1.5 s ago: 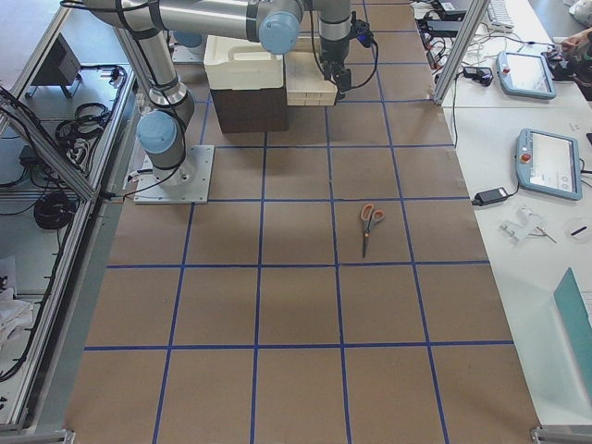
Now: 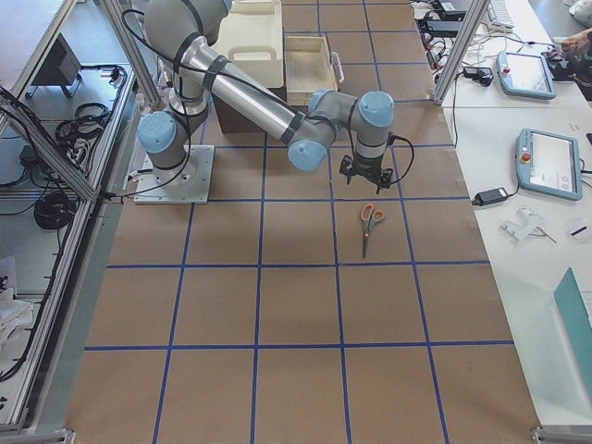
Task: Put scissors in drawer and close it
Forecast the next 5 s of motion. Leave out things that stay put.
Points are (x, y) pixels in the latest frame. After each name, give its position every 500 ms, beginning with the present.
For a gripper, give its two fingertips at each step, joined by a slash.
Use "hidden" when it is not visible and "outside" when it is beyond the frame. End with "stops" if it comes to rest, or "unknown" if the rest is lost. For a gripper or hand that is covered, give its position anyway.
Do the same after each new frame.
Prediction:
orange-handled scissors: (370, 226) (370, 226) (370, 226) (370, 226) (370, 226) (370, 226) (370, 227) (371, 227) (374, 210) (374, 171) (358, 130)
robot's right gripper: (350, 182)/(377, 192) (354, 208)/(381, 213) (359, 220)/(385, 224) (361, 225)/(387, 229) (360, 227)/(385, 231) (361, 228)/(381, 231) (363, 229)/(378, 232) (366, 231)/(374, 232) (370, 219)/(378, 220) (375, 173)/(383, 174) (362, 118)/(370, 118)

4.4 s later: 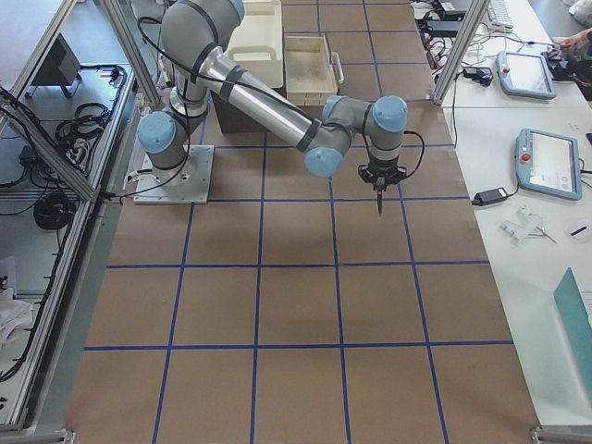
orange-handled scissors: (379, 183) (363, 142) (346, 100) (329, 59) (320, 58) (311, 57) (306, 67) stops
robot's left gripper: outside outside outside outside outside outside outside outside outside outside/(332, 6) (338, 26)/(343, 38)
robot's right gripper: (375, 190)/(384, 191) (368, 133)/(376, 133) (345, 91)/(352, 92) (324, 67)/(331, 68) (313, 61)/(320, 61) (306, 61)/(313, 61) (302, 63)/(311, 63) (305, 55)/(328, 55) (328, 55)/(349, 64) (344, 67)/(354, 83) (342, 75)/(344, 94)

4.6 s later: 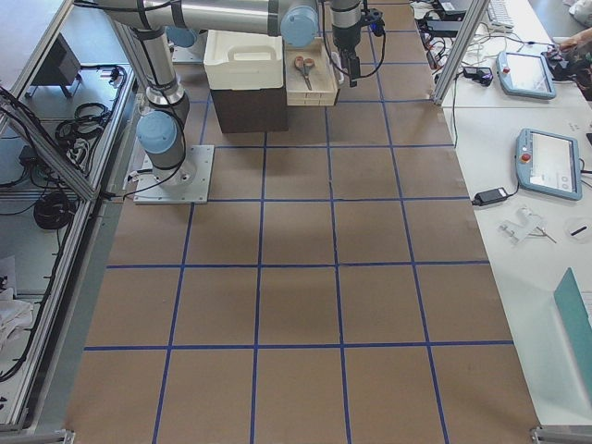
orange-handled scissors: (305, 70) (304, 70) (304, 70) (303, 70) (303, 70) (303, 70) (303, 70) (301, 70) (300, 70) (296, 70) (291, 70)
wooden drawer with white handle: (311, 71) (311, 71) (311, 71) (311, 71) (311, 71) (311, 71) (310, 71) (308, 71) (306, 71) (302, 71) (297, 71)
robot's left gripper: (330, 3)/(334, 14) (341, 33)/(346, 45) (347, 52)/(352, 66) (355, 58)/(361, 72) (350, 60)/(356, 75) (345, 64)/(350, 79) (342, 72)/(346, 86) (337, 75)/(342, 90) (333, 74)/(338, 89) (331, 70)/(336, 85) (329, 66)/(334, 81)
robot's right gripper: (346, 69)/(353, 87) (340, 76)/(340, 95) (330, 75)/(331, 94) (327, 71)/(329, 90) stops

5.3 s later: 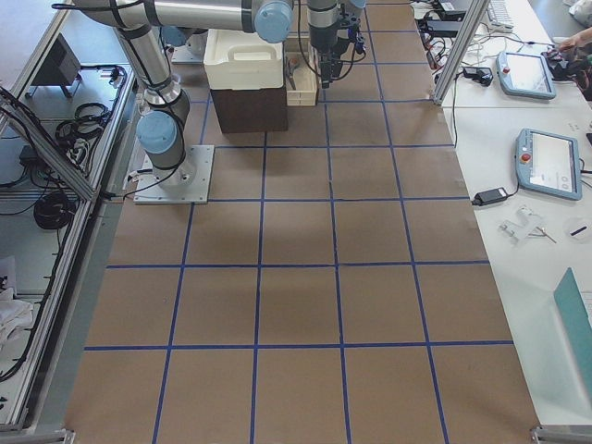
wooden drawer with white handle: (293, 71) (280, 71) (270, 71) stops
robot's left gripper: (325, 65)/(329, 80) (313, 63)/(317, 78) (299, 58)/(302, 74) (297, 56)/(299, 72) (304, 35)/(307, 51) (298, 1)/(298, 17) outside outside outside stops

